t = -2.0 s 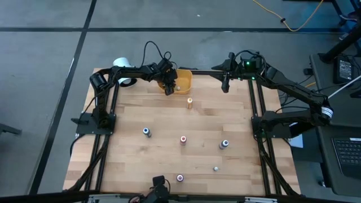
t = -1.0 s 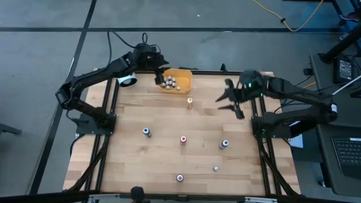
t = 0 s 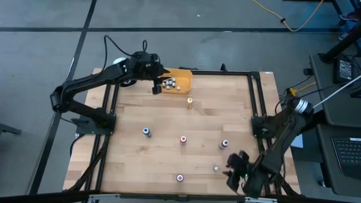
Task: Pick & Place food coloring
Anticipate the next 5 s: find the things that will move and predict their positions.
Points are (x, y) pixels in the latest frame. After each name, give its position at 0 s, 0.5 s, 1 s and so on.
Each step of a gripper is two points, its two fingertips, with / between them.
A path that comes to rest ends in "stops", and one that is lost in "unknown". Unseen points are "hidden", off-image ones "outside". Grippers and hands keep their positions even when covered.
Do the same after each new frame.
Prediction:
small gray bottle cap: (215, 169) (215, 169) (215, 169) (215, 169) (216, 168) (217, 165) (213, 147) (207, 126) (201, 105) (195, 100) (188, 95)
robot's left gripper: (170, 72)/(171, 77) (172, 77)/(173, 82) (173, 79)/(173, 83) (172, 78)/(173, 83) (172, 78)/(173, 83) (172, 78)/(173, 83) (173, 81)/(174, 85) (175, 91)/(175, 96) (182, 93)/(180, 100) (192, 91)/(189, 98) (191, 91)/(190, 97)
robot's right gripper: (223, 171)/(225, 166) (218, 173)/(222, 168) (215, 173)/(218, 168) (212, 172)/(216, 165) (213, 169)/(216, 165) (215, 166)/(217, 164) (218, 162)/(219, 160) (214, 135)/(215, 133) (200, 110)/(200, 108) (195, 102)/(195, 99) (187, 98)/(187, 95)

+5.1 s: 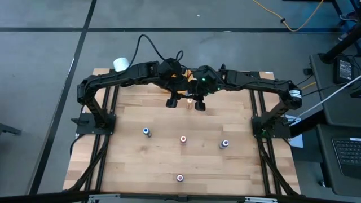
robot's left gripper: (190, 91)/(189, 97) (188, 91)/(187, 96) (188, 91)/(187, 95) (190, 94)/(189, 98) (189, 94)/(189, 96) (187, 90)/(187, 92) (183, 73)/(183, 75) (181, 79)/(181, 81) (183, 77)/(183, 78) (181, 80)/(181, 82) (182, 81)/(182, 82)
robot's right gripper: (186, 98)/(186, 95) (187, 97)/(187, 95) (187, 97)/(187, 95) (187, 98)/(187, 95) (187, 98)/(187, 94) (192, 93)/(191, 88) (202, 83)/(202, 79) (205, 79)/(206, 74) stops

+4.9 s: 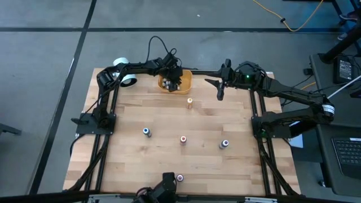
robot's left gripper: (182, 81)/(182, 82) (180, 79)/(180, 80) (180, 79)/(180, 80) (180, 80)/(180, 81) (179, 80)/(179, 83) (181, 72)/(182, 76) (183, 63)/(184, 67) (180, 73)/(182, 78) (170, 67)/(172, 72) (154, 59)/(156, 65) (153, 58)/(155, 64)
robot's right gripper: (205, 79)/(206, 75) (205, 79)/(206, 75) (205, 79)/(206, 75) (205, 79)/(206, 75) (205, 79)/(206, 75) (205, 81)/(206, 76) (207, 86)/(208, 81) (202, 97)/(203, 87) (190, 99)/(191, 91) (187, 105)/(190, 97) (187, 106)/(191, 99)

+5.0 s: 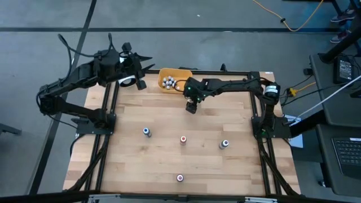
orange food coloring bottle: (190, 103) (190, 103) hidden (186, 71) (185, 75) stops
robot's left gripper: (153, 58)/(155, 64) (153, 59)/(155, 65) (153, 59)/(155, 65) (153, 58)/(155, 63) (149, 53)/(152, 58) (149, 53)/(152, 57) (150, 53)/(153, 58) (150, 53)/(153, 58) (147, 62)/(149, 67) (147, 100)/(147, 104) (144, 113)/(144, 121)
robot's right gripper: (187, 106)/(191, 99) (188, 105)/(189, 101) (181, 89)/(183, 84) (184, 72)/(186, 68) (183, 76)/(185, 72) (182, 79)/(184, 75) (184, 79)/(185, 75) (183, 79)/(185, 74) (179, 73)/(181, 67) (184, 85)/(186, 77) (200, 88)/(203, 80)

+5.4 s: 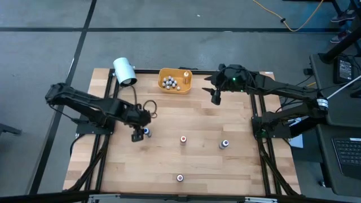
blue food coloring bottle: (147, 133) hidden hidden hidden (155, 107) (158, 87) (169, 72) (176, 73) (179, 73) (178, 76) (179, 77)
robot's left gripper: (145, 122)/(146, 132) (149, 127)/(150, 136) (147, 129)/(149, 137) (148, 130)/(149, 135) (153, 103)/(155, 108) (155, 84)/(156, 89) (169, 66)/(170, 71) (175, 69)/(176, 73) (179, 70)/(179, 75) (179, 74)/(179, 78) (179, 74)/(179, 78)
robot's right gripper: (202, 88)/(205, 80) (202, 90)/(204, 81) (202, 90)/(204, 81) (203, 87)/(205, 78) (202, 85)/(204, 76) (202, 84)/(205, 76) (203, 81)/(206, 73) stops

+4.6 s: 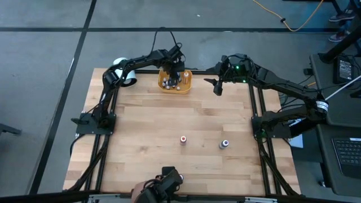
robot's left gripper: (178, 74)/(179, 78) (179, 73)/(180, 78) (179, 74)/(179, 79) (179, 73)/(180, 79) (180, 68)/(181, 74) (175, 68)/(175, 74) (165, 71)/(165, 78) stops
robot's right gripper: (204, 79)/(206, 71) (204, 79)/(207, 71) (204, 79)/(206, 71) (204, 79)/(206, 71) (205, 80)/(207, 72) (218, 97)/(218, 88) (228, 126)/(229, 117) (226, 140)/(230, 132) (223, 146)/(228, 136) (222, 150)/(228, 141) (221, 148)/(223, 143)

